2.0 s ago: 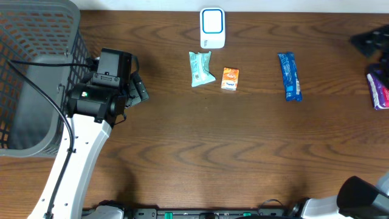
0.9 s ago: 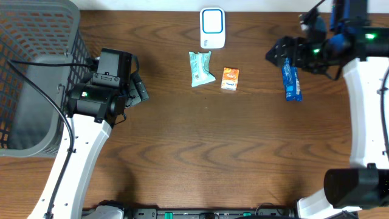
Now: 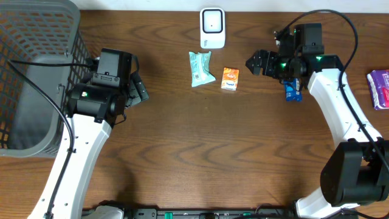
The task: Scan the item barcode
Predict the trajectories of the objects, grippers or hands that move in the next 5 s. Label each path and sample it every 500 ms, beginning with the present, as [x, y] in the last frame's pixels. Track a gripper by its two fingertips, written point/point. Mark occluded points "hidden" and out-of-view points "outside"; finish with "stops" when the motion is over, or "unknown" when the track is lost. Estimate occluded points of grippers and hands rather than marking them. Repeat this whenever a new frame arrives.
blue Oreo pack: [290, 77] [290, 77] [290, 77] [290, 77] [290, 77] [289, 77] [266, 71] [267, 77] [270, 79] [274, 79] [283, 78]
right gripper: [246, 63]/[256, 74] [283, 61]/[291, 68] [299, 59]/[305, 65] [283, 65]/[290, 71] [272, 76]/[283, 81] [272, 77]/[280, 83] [266, 61]/[269, 67] [264, 71]/[267, 75] [265, 69]/[272, 73] [267, 70]/[277, 74] [270, 79]/[283, 84]

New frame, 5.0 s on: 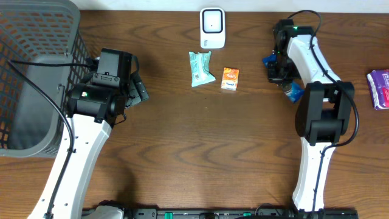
blue Oreo pack: [283, 78] [284, 80] [288, 78] [286, 77] [284, 77] [277, 78] [274, 81] [271, 83] [270, 83] [268, 84] [270, 87]
right gripper: [270, 79]/[283, 84] [269, 69]/[282, 72] [266, 68]/[280, 70] [271, 69]/[280, 73] [277, 70]/[280, 76] [274, 73]/[277, 79] [278, 80]/[287, 87] [280, 71]/[293, 77] [265, 75]/[279, 78] [263, 78]/[277, 81] [262, 75]/[277, 76]

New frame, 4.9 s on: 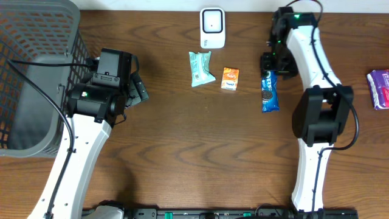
blue Oreo pack: [269, 87] [271, 87] [267, 85] [253, 60] [248, 24] [264, 21] [296, 27] [343, 63] [355, 73] stops
right gripper: [263, 73]/[278, 75] [260, 81]/[275, 82] [258, 80]/[268, 83] [250, 53]/[255, 58] [245, 17]/[251, 23] [261, 15]/[268, 19] [292, 21]/[300, 25] [337, 54]/[347, 57] [333, 66]/[345, 68] [256, 66]/[272, 69] [225, 73]/[239, 77]

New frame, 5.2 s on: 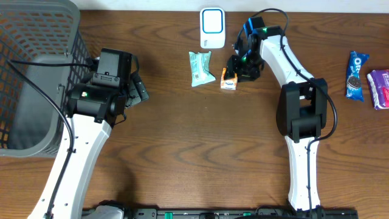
small orange packet: [229, 79] [216, 78] hidden hidden hidden hidden [363, 77] stops
mint green wipes pack: [201, 69] [197, 68] [197, 68] [197, 68] [197, 68] [197, 68] [197, 68] [197, 68] [197, 68] [199, 70] [216, 78]
right gripper: [225, 77]/[237, 81] [214, 73]/[221, 76] [206, 53]/[214, 56] [198, 33]/[207, 37] [201, 26]/[210, 31] [286, 42]/[295, 46] [340, 60]/[351, 64] [290, 50]/[304, 57] [208, 56]/[219, 59] [201, 68]/[208, 73] [214, 76]/[223, 80]

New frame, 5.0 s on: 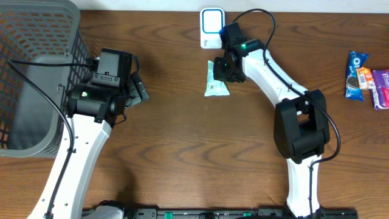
mint green wipes pack: [217, 79] [230, 79] [243, 78] [253, 78] [253, 78] [255, 78] [258, 77] [248, 80] [239, 84] [232, 84] [229, 79]
right gripper: [215, 76]/[224, 80] [222, 83]/[230, 84] [228, 90]/[237, 87] [233, 93]/[242, 89] [230, 88]/[241, 85] [233, 85]/[244, 83] [238, 74]/[250, 76] [236, 71]/[247, 73] [234, 68]/[244, 70] [231, 67]/[239, 69] [226, 69]/[233, 73]

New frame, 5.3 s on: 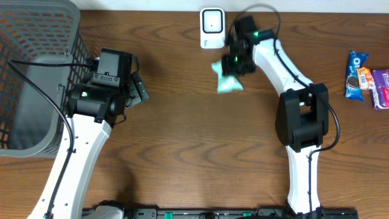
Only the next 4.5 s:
mint green wipes pack: [227, 77] [211, 15] [242, 21] [333, 71] [371, 106] [371, 106] hidden [371, 106] stops
right gripper: [223, 71]/[229, 75] [210, 11]/[213, 23] [242, 15]/[244, 26] [326, 55]/[333, 60] [354, 69]/[370, 73] [312, 35]/[318, 45] [283, 76]/[289, 94] [282, 139]/[289, 159] [274, 148]/[282, 173] [268, 142]/[276, 170]

